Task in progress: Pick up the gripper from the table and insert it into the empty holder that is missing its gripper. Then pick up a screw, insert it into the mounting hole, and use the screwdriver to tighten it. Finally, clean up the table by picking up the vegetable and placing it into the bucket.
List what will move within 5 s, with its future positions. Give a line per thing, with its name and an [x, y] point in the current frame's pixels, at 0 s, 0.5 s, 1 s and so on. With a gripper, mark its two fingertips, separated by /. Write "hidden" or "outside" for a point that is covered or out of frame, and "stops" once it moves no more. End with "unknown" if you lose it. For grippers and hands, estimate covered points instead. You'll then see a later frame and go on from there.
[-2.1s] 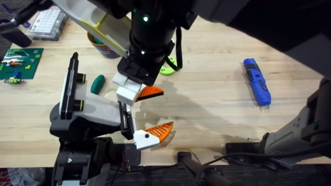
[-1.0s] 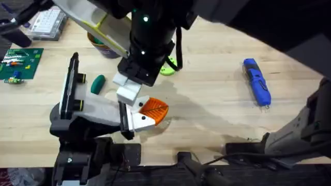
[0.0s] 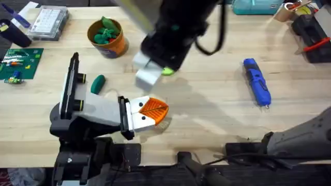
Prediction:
blue electric screwdriver: [258, 83] [258, 83] [258, 83] [258, 83] [258, 83] [258, 83] [258, 83] [258, 85] [258, 87] [267, 64] [261, 45]
robot's right gripper: [148, 81]/[167, 53] [180, 59]/[204, 39] [222, 61]/[249, 51] [239, 68]/[266, 65] [248, 70]/[273, 67] [244, 73]/[265, 69] [241, 76]/[260, 73] [253, 75]/[253, 75] [252, 77]/[252, 77] [258, 55]/[258, 55] [278, 26]/[278, 26]

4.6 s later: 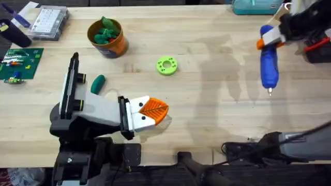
blue electric screwdriver: [269, 58] [259, 42] [248, 25] [238, 8] [192, 4] [145, 0] [124, 13] [107, 25] [106, 33] [104, 41] [106, 49]
robot's right gripper: [262, 48]/[262, 48] [281, 19]/[281, 19] outside outside outside outside outside outside outside [77, 19]/[77, 19] [88, 52]/[88, 52]

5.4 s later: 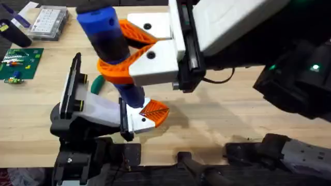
blue electric screwdriver: [112, 55] [115, 54] [118, 55] [119, 56] [120, 59] [119, 57] [120, 49] [135, 37] [151, 24] [161, 27] [169, 34]
robot's right gripper: [94, 53]/[94, 53] [103, 48]/[103, 48] [101, 48]/[101, 48] [103, 51]/[103, 51] [105, 55]/[105, 55] [106, 56]/[106, 56] [98, 42]/[98, 42] [102, 1]/[102, 1] outside [158, 14]/[158, 14] [176, 25]/outside

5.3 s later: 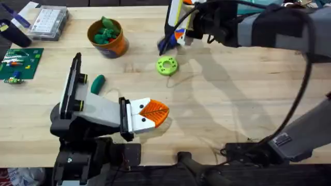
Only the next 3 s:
robot's right gripper: [178, 31]/[184, 6] [180, 34]/[186, 9] [182, 40]/[187, 17] stops

